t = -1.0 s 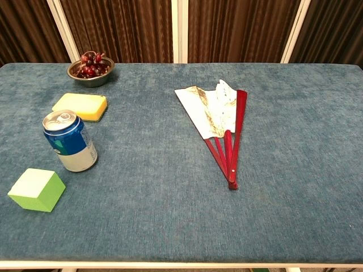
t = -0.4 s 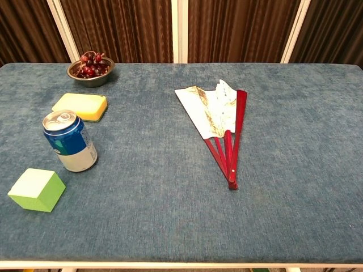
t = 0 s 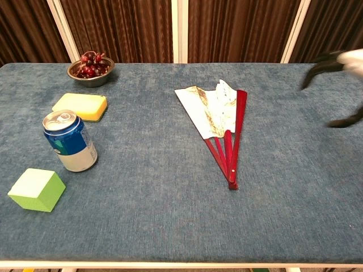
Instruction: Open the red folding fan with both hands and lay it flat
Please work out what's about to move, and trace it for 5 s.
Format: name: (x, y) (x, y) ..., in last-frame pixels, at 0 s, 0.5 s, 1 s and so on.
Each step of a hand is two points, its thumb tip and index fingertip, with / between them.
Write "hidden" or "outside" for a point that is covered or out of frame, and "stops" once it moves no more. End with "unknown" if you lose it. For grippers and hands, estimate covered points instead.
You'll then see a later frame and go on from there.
red folding fan: (217, 120) (217, 120) (211, 118) (207, 115) (203, 106) (218, 62) (207, 5) (184, 11) (174, 20) (174, 21) (179, 28)
left robot hand: outside outside outside outside outside outside (77, 45)/(79, 24) (136, 50)/(140, 26) (154, 41)/(142, 35) (152, 36)/(138, 38) (134, 36)/(119, 41)
right robot hand: (328, 125)/(301, 88) (253, 136)/(237, 112) (233, 133)/(223, 120) (224, 126)/(219, 122) (216, 108)/(209, 106) (217, 45)/(205, 35) outside outside outside outside outside

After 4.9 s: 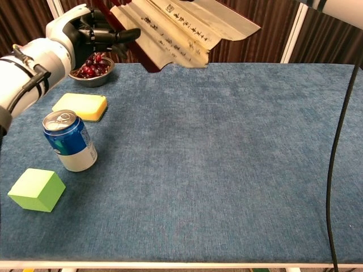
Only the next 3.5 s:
red folding fan: (175, 26) (192, 34) (210, 41) (223, 48) (216, 83) (207, 101) (211, 112) (213, 118)
left robot hand: (140, 33)/(126, 41) (107, 50)/(91, 39) (87, 54)/(71, 44) (95, 58)/(83, 50) (105, 78)/(108, 36) (110, 92)/(123, 24) outside outside
right robot hand: outside (218, 6)/(209, 0) (252, 18)/(241, 8) (278, 35)/(267, 23) (305, 75)/(273, 36) (330, 111)/(281, 53) outside outside

